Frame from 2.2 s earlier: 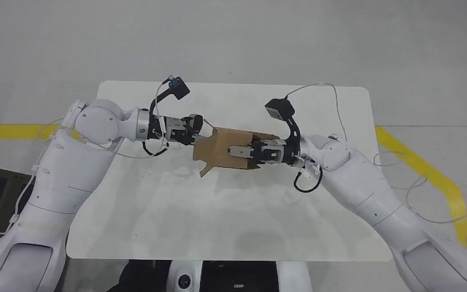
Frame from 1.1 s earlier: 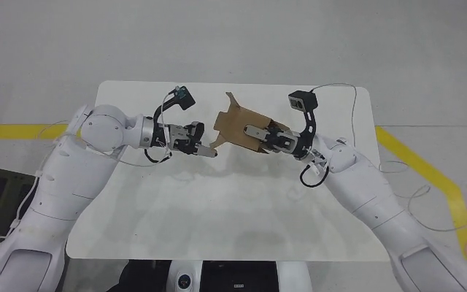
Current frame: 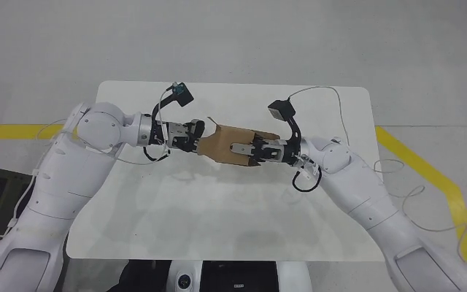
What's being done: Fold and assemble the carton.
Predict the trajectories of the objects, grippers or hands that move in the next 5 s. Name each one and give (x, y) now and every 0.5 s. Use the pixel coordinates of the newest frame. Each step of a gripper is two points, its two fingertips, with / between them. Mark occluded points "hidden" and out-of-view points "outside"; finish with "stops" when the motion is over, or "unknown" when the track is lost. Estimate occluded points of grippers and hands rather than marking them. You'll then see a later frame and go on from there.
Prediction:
brown cardboard carton: (235, 145) (231, 166) (230, 163) (230, 155) (229, 153) (232, 151) (241, 144) (242, 144) (242, 142) (244, 139) (245, 136)
robot's left gripper: (203, 129)/(215, 152) (189, 109)/(204, 124) (196, 118)/(210, 136) (197, 120)/(210, 140) (199, 124)/(212, 145) (198, 122)/(210, 143) (196, 120)/(208, 140) (196, 119)/(213, 139) (193, 118)/(210, 137) (194, 117)/(208, 138) (194, 123)/(207, 147)
robot's right gripper: (230, 147)/(230, 147) (228, 169)/(228, 169) (227, 162)/(227, 162) (227, 156)/(227, 156) (223, 157)/(223, 157) (227, 153)/(227, 153) (239, 144)/(239, 144) (234, 146)/(234, 146) (232, 147)/(232, 146) (236, 143)/(236, 143) (242, 136)/(242, 136)

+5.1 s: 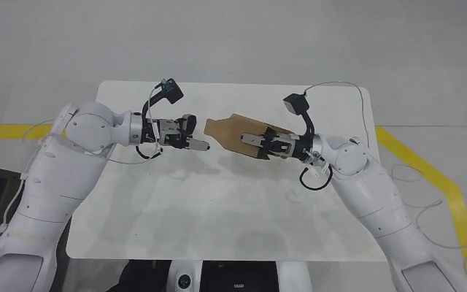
brown cardboard carton: (245, 136) (249, 135) (252, 135) (251, 136) (246, 140) (246, 141) (245, 142) (241, 145) (237, 147) (233, 150) (231, 151)
robot's left gripper: (195, 124)/(208, 148) (199, 124)/(213, 148) (199, 124)/(213, 148) (195, 123)/(208, 146) (196, 124)/(211, 146) (196, 122)/(209, 145) (194, 122)/(210, 142) (197, 123)/(212, 143) (198, 124)/(212, 144) (200, 128)/(212, 147) (203, 131)/(214, 150)
robot's right gripper: (241, 137)/(241, 137) (229, 143)/(229, 143) (232, 140)/(232, 139) (247, 139)/(247, 139) (240, 141)/(240, 141) (239, 141)/(239, 141) (236, 144)/(236, 144) (230, 147)/(230, 147) (227, 151)/(227, 150) (224, 153)/(224, 153) (223, 153)/(222, 153)

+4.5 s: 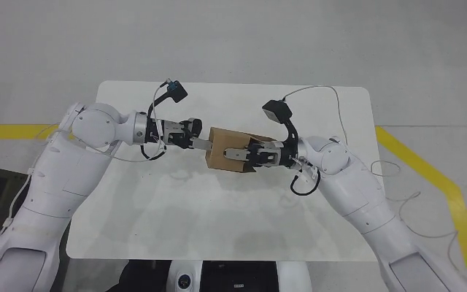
robot's left gripper: (200, 128)/(212, 147) (203, 131)/(214, 150) (205, 131)/(215, 151) (191, 118)/(205, 140) (178, 103)/(195, 144) (192, 118)/(200, 164) (210, 128)/(214, 174) (217, 129)/(223, 172) (219, 130)/(225, 173) (220, 131)/(226, 173) (222, 133)/(228, 175)
robot's right gripper: (224, 153)/(224, 153) (223, 153)/(222, 153) (221, 154)/(221, 153) (229, 152)/(229, 152) (221, 154)/(221, 154) (220, 147)/(227, 152) (232, 150)/(237, 151) (250, 156)/(255, 154) (252, 172)/(252, 172) (251, 165)/(251, 165) (250, 166)/(251, 166)

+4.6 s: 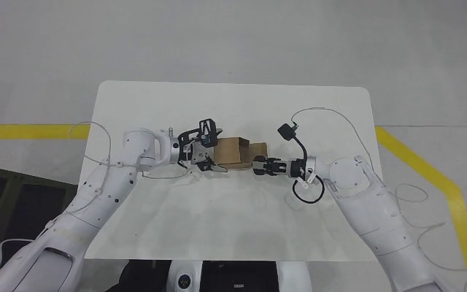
robot's right gripper: (251, 165)/(251, 165) (249, 166)/(249, 166) (240, 163)/(240, 163) (230, 163)/(231, 163) (245, 159)/(245, 159) (251, 154)/(251, 154) (245, 156)/(245, 156) (243, 161)/(243, 161) (236, 163)/(236, 163) (228, 163)/(228, 163) (222, 163)/(222, 163)

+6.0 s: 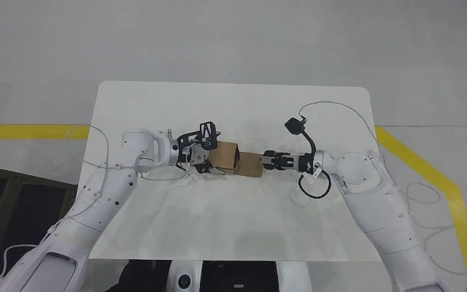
brown cardboard carton: (232, 159) (233, 158) (232, 157) (231, 155) (232, 153) (230, 154) (229, 156) (222, 158) (216, 160) stops
robot's left gripper: (218, 133)/(223, 176) (217, 132)/(223, 175) (217, 132)/(222, 174) (217, 132)/(222, 175) (217, 129)/(224, 171) (223, 131)/(229, 175) (227, 132)/(232, 176) (227, 131)/(231, 175) (225, 128)/(230, 172) (192, 110)/(205, 153) (185, 128)/(198, 170)
robot's right gripper: (260, 159)/(261, 159) (258, 165)/(264, 165) (247, 164)/(252, 164) (242, 159)/(251, 158) (243, 156)/(254, 154) (237, 157)/(247, 155) (238, 154)/(245, 152) (239, 152)/(242, 152) (238, 153)/(239, 153) (237, 154)/(240, 154) (242, 147)/(246, 147)

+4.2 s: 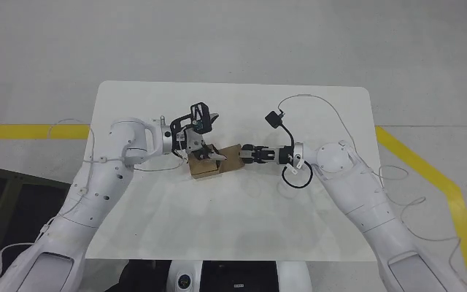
brown cardboard carton: (213, 161) (213, 161) (213, 161) (213, 161) (217, 158) (220, 156) (221, 156) (222, 155) (222, 154) (218, 152) (214, 152)
robot's left gripper: (216, 116)/(225, 161) (184, 118)/(197, 161) (186, 129)/(200, 171) (186, 137)/(197, 180) (187, 132)/(199, 174) (196, 130)/(204, 173) (195, 134)/(203, 177) (204, 132)/(212, 174) (205, 130)/(213, 172) stops
robot's right gripper: (238, 154)/(240, 154) (239, 151)/(242, 151) (243, 147)/(248, 146) (242, 148)/(247, 147) (243, 148)/(248, 147) (248, 151)/(253, 150) (253, 153)/(259, 153) (250, 153)/(256, 154) (241, 156)/(247, 157) (233, 152)/(238, 152) (229, 154)/(232, 155)

